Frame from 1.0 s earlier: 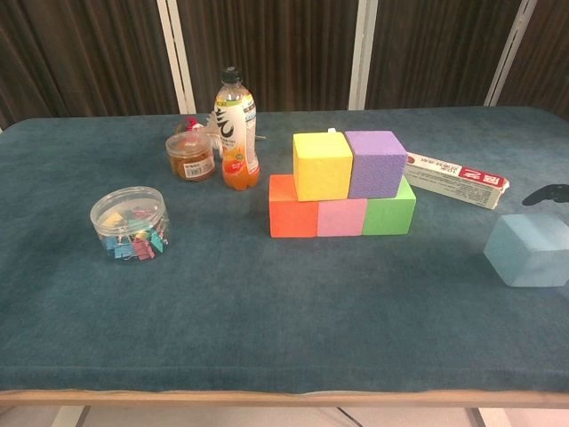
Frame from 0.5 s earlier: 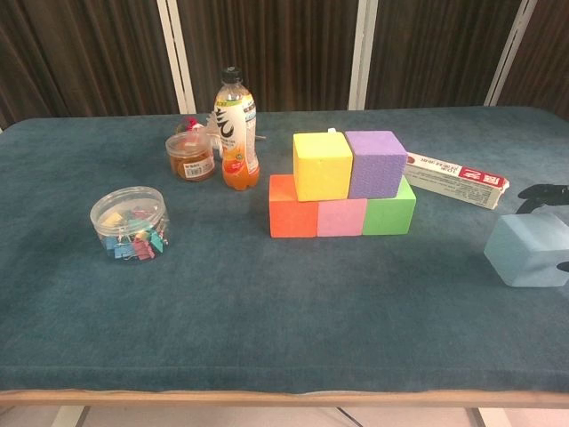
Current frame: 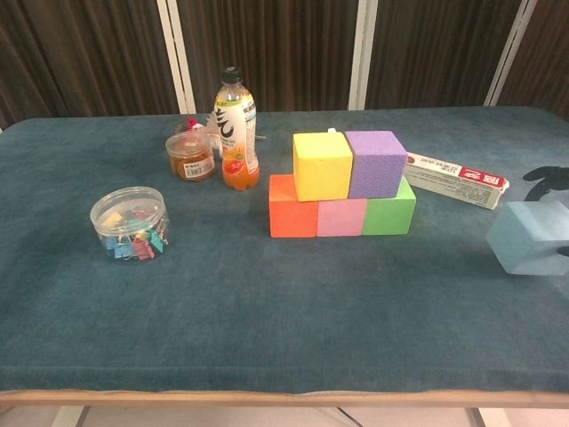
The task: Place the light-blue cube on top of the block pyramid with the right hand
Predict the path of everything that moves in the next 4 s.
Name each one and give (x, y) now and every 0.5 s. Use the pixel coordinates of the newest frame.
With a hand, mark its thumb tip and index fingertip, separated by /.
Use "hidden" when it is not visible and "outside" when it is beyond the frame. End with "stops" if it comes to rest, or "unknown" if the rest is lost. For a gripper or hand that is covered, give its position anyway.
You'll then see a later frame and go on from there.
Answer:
light-blue foam cube: (533, 238) (517, 126) (424, 82) (359, 94) (362, 105) (363, 111) (363, 114) (361, 117) (360, 118)
right robot hand: (557, 251)/(523, 206) (541, 139)/(507, 92) (437, 88)/(420, 48) (366, 98)/(356, 61) (369, 109)/(357, 73) (370, 115)/(358, 79) (368, 118)/(356, 81) (366, 119)/(351, 80) (365, 120)/(348, 81)

